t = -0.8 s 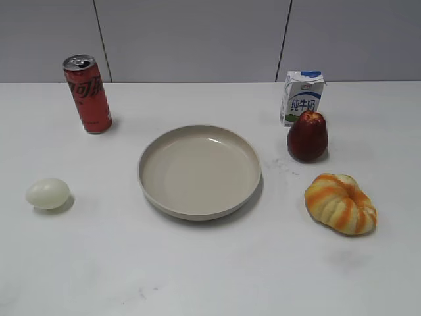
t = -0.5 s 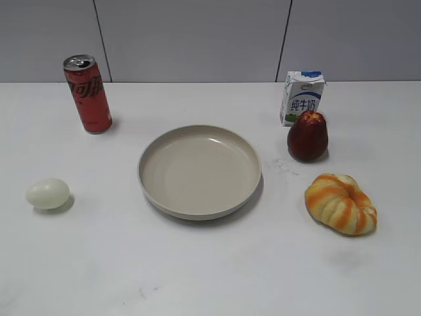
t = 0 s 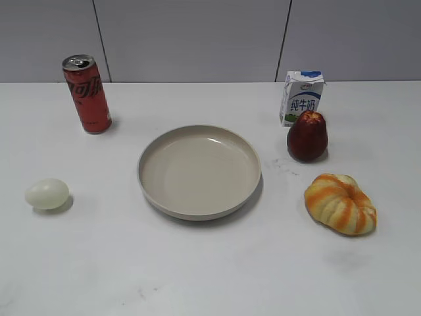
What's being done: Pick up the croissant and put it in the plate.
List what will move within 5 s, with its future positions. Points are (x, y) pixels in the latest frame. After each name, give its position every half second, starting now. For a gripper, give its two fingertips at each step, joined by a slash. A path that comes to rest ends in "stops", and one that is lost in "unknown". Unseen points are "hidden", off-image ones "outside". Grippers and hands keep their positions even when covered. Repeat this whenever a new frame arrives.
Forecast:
orange-striped croissant: (340, 204) (340, 204) (340, 204) (340, 205) (313, 185) (250, 132) (216, 141) (210, 164) (210, 169) stops
robot's right gripper: outside (397, 159)/outside (320, 195)/(353, 193) (313, 211)/(344, 209) (325, 206)/(339, 205) (264, 126)/(278, 121) (194, 149)/(205, 142) (184, 171)/(214, 153) (183, 120)/(215, 105) (344, 8)/(380, 7) outside

